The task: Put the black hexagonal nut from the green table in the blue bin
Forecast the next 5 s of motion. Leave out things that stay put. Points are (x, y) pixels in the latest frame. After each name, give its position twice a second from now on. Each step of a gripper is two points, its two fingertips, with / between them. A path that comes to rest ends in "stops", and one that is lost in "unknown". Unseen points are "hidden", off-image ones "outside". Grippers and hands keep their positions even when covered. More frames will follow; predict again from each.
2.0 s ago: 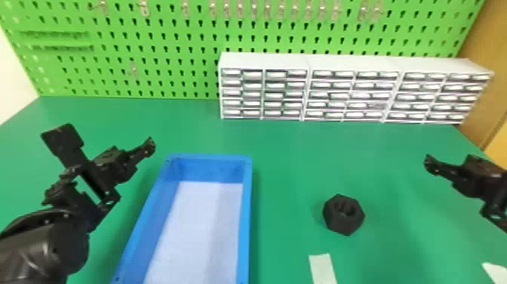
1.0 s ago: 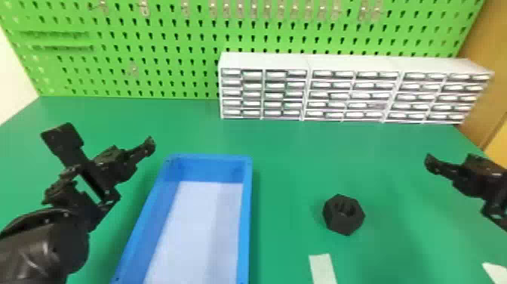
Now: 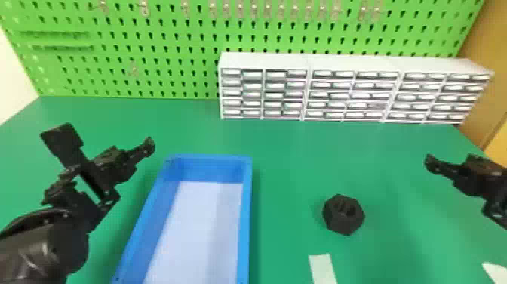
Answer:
robot's right gripper: (425, 155)/(463, 155) (420, 156)/(460, 156) (411, 151)/(453, 150) (395, 152)/(436, 151) (396, 164)/(438, 164) (387, 172)/(429, 173) (377, 178)/(418, 177) (365, 187)/(405, 187) (363, 193)/(403, 192) (354, 199)/(392, 198) (356, 205)/(394, 203)

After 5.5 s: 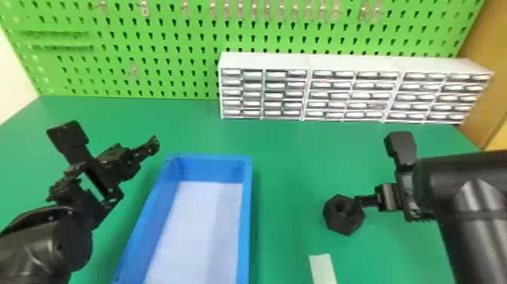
black hexagonal nut: (344, 215) (344, 215) (344, 215) (346, 217) (348, 218) (350, 218) (353, 217) (353, 217) (358, 202) (362, 187) (359, 168)
robot's right gripper: (358, 203)/(396, 202) (353, 204)/(391, 203) (351, 209)/(388, 207) (350, 213)/(386, 211) (349, 216)/(386, 214) (351, 217)/(381, 215) (358, 216)/(368, 215) (359, 215)/(367, 215) (363, 210)/(371, 210) (373, 189)/(380, 187) (369, 160)/(376, 158)

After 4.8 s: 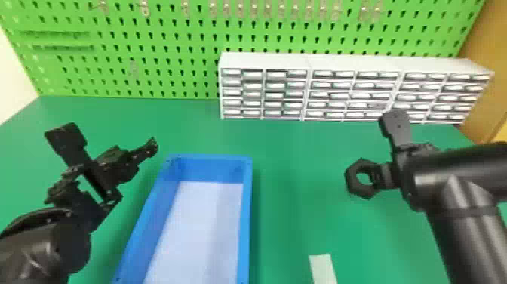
black hexagonal nut: (365, 178) (350, 152) (330, 129) (294, 125) (258, 134) (231, 149) (211, 163) (206, 172) (223, 192) stops
robot's right gripper: (372, 173)/(380, 172) (360, 144)/(367, 143) (335, 122)/(342, 120) (299, 116)/(305, 114) (259, 128)/(265, 125) (234, 142)/(240, 139) (215, 157)/(221, 153) (206, 163)/(213, 158) (201, 172)/(227, 152) (202, 173)/(231, 151) (203, 173)/(232, 151)

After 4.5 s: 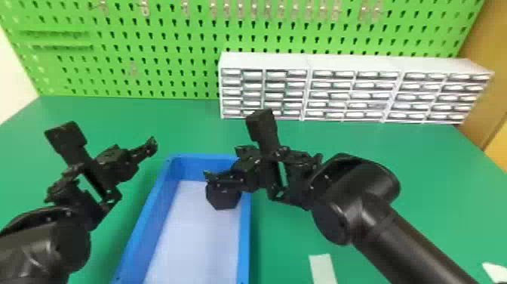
robot's right gripper: (202, 173)/(231, 151) (203, 173)/(232, 151) (211, 169)/(240, 149) (272, 151)/(303, 139) (327, 145)/(362, 138) (371, 137)/(409, 137) (394, 144)/(431, 147) (388, 145)/(423, 149) (390, 149)/(425, 152) (390, 150)/(425, 153) (386, 152)/(421, 155)

